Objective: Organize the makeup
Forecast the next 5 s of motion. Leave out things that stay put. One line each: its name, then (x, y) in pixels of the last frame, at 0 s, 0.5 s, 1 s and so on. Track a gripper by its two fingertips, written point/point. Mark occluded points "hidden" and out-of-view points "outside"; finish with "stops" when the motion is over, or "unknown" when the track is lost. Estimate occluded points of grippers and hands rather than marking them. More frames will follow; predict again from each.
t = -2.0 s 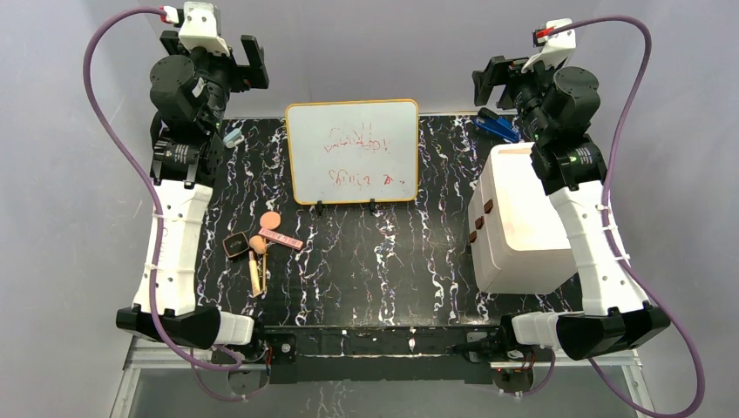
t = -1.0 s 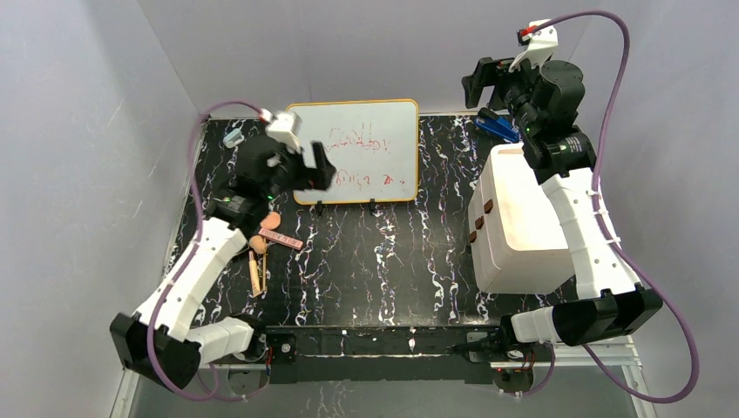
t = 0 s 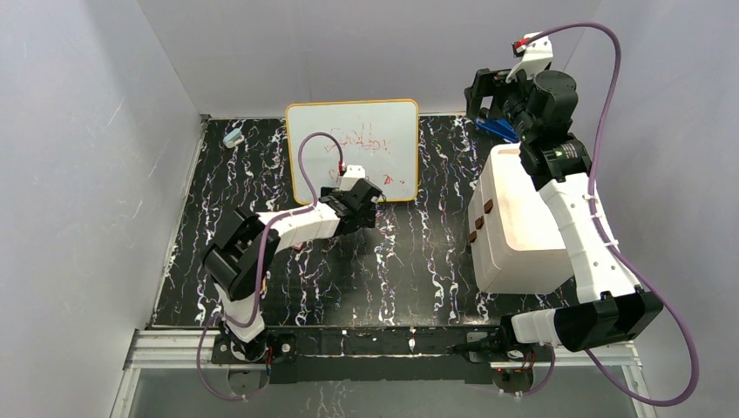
yellow-framed whiteboard: (352, 152) (353, 141) (355, 120) (356, 102) (354, 96) stops
white three-drawer organizer: (522, 218) (522, 218) (522, 218) (522, 218) (522, 218) (524, 218) (535, 215) (539, 212) (538, 211) (536, 205) (531, 198)
left gripper: (374, 199)/(327, 191) (368, 189)/(318, 175) (371, 165)/(324, 157) (376, 145)/(332, 138) (365, 129)/(320, 122) (354, 74)/(305, 81) (333, 66)/(290, 76) (325, 65)/(288, 76) (322, 65)/(285, 76) (318, 65)/(282, 77) (314, 65)/(278, 77)
right gripper: (471, 117)/(495, 119) (469, 117)/(494, 119) (470, 116)/(494, 119) (499, 121)/(524, 126) (533, 161)/(560, 166) (531, 172)/(557, 176) (558, 155)/(583, 167) (578, 147)/(603, 164) (575, 174)/(597, 189) (573, 185)/(588, 196) (568, 193)/(576, 200)

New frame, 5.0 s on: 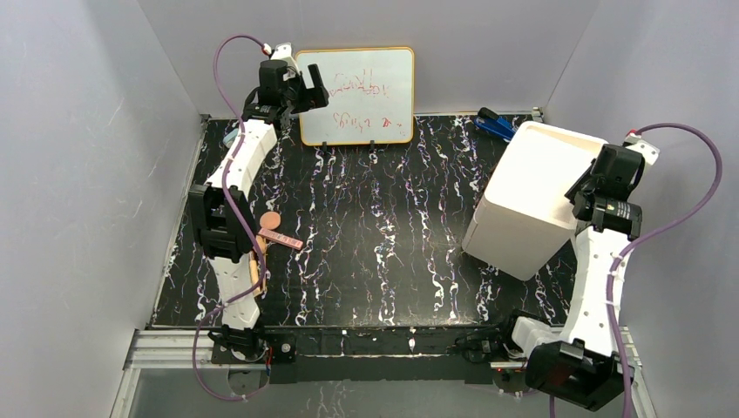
white three-drawer organizer: (533, 200) (491, 174) (463, 160) (454, 151) stops
left gripper: (314, 65)/(278, 77) (309, 66)/(274, 77) (302, 79)/(269, 91) (300, 129)/(272, 140) (290, 145)/(262, 151) (285, 148)/(257, 154) (283, 149)/(255, 155) (282, 150)/(255, 155) (283, 163)/(255, 166) (347, 156)/(348, 188) (398, 140)/(404, 169)
right gripper: (570, 195)/(578, 202) (531, 163)/(538, 168) (496, 134)/(505, 139) (482, 117)/(491, 121) (466, 107)/(493, 109) (439, 106)/(462, 105) (475, 94)/(498, 95) (457, 117)/(482, 115) stops

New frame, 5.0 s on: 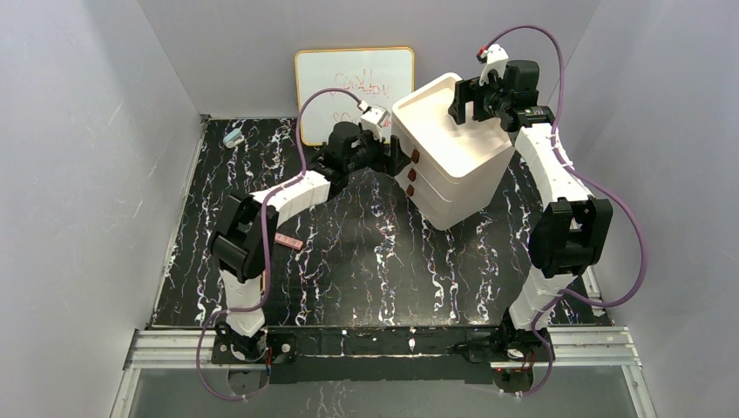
white three-drawer organizer: (454, 151) (454, 150) (454, 149) (442, 151) (433, 152) stops
flat round peach powder puff: hidden hidden hidden hidden hidden hidden (270, 221) (270, 221) (270, 221) hidden (333, 109)
left gripper: (398, 140)/(405, 169) (406, 145)/(410, 162) (406, 153)/(408, 158) (375, 172)/(377, 177) (353, 179)/(349, 207) (317, 172)/(313, 204) (289, 202)/(261, 206) (283, 216)/(257, 218) (276, 215)/(262, 218) (273, 171)/(261, 176) (320, 114)/(317, 131)

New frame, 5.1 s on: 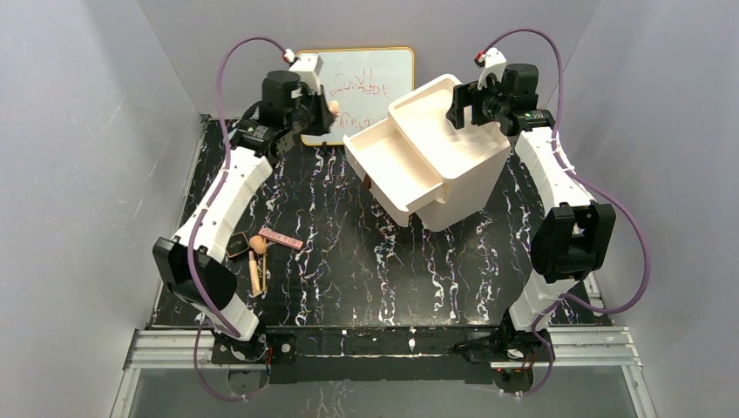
flat round peach powder puff: (333, 109) (375, 143) (380, 162) stops
peach makeup blender sponge: (257, 244) (257, 244) (257, 244) (257, 244) (257, 244) (257, 244) (257, 244) (257, 244) (255, 239) (248, 185) (290, 135)
left gripper: (330, 105)/(328, 124) (377, 133)/(372, 152) (357, 133)/(351, 162) (299, 144)/(292, 179) (271, 230)/(246, 240) (272, 239)/(247, 247) (264, 241)/(247, 248) (261, 240)/(249, 247) (259, 235)/(247, 242) (249, 181)/(240, 191) (287, 130)/(284, 145)

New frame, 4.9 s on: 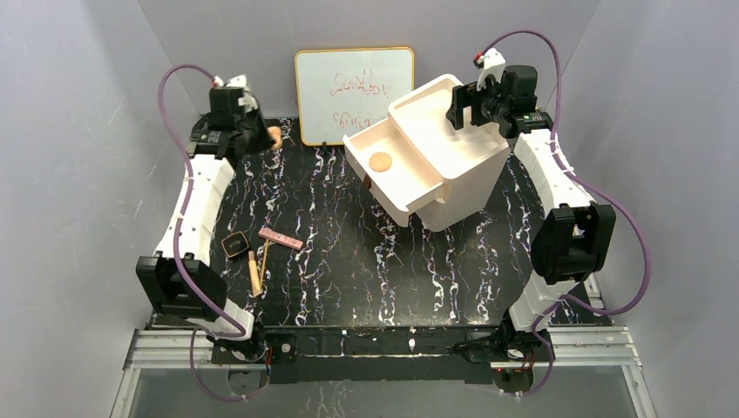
white three-drawer organizer: (433, 152) (433, 152) (433, 152) (433, 152) (433, 152) (433, 152) (441, 151) (454, 146) (450, 145) (420, 155) (389, 174)
flat round peach powder puff: (380, 162) (380, 162) (380, 162) (380, 162) (380, 162) (380, 162) (389, 156) (403, 144) (411, 137) hidden hidden
peach makeup blender sponge: (274, 136) (361, 128) (380, 138) hidden (375, 161) (375, 161) (384, 154) (398, 143) (405, 135) hidden hidden
left gripper: (270, 132)/(268, 147) (358, 122)/(355, 137) (379, 133)/(374, 145) (382, 145)/(374, 162) (348, 153)/(338, 190) (365, 169)/(354, 201) (380, 168)/(370, 198) (390, 151)/(384, 181) (396, 133)/(402, 160) (407, 116)/(428, 141) (376, 130)/(396, 151)
right gripper: (454, 126)/(478, 124) (453, 126)/(477, 124) (451, 126)/(476, 124) (451, 126)/(476, 124) (451, 126)/(476, 124) (450, 124)/(474, 122) (456, 122)/(480, 119) (469, 118)/(491, 116) (463, 119)/(486, 116) (424, 126)/(448, 123) (395, 146)/(420, 140)

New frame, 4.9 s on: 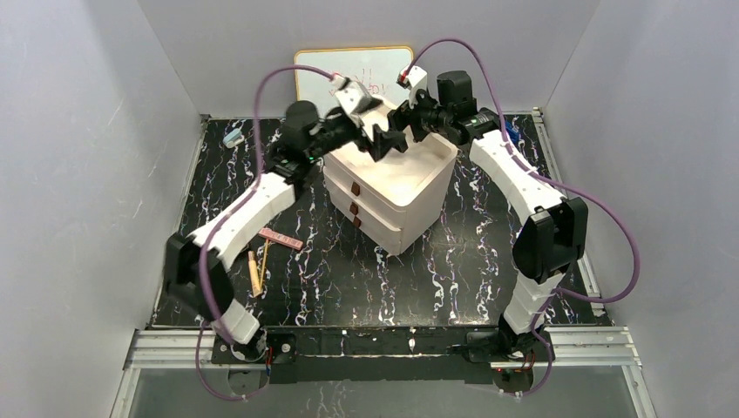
left gripper: (380, 126)/(404, 146) (349, 164)/(340, 192) (342, 187)/(337, 218) (350, 198)/(348, 224) (357, 206)/(351, 227) (353, 208)/(351, 223) (355, 204)/(354, 214) (355, 203)/(354, 209) (345, 211)/(343, 217) (330, 224)/(328, 229) (320, 216)/(315, 249)

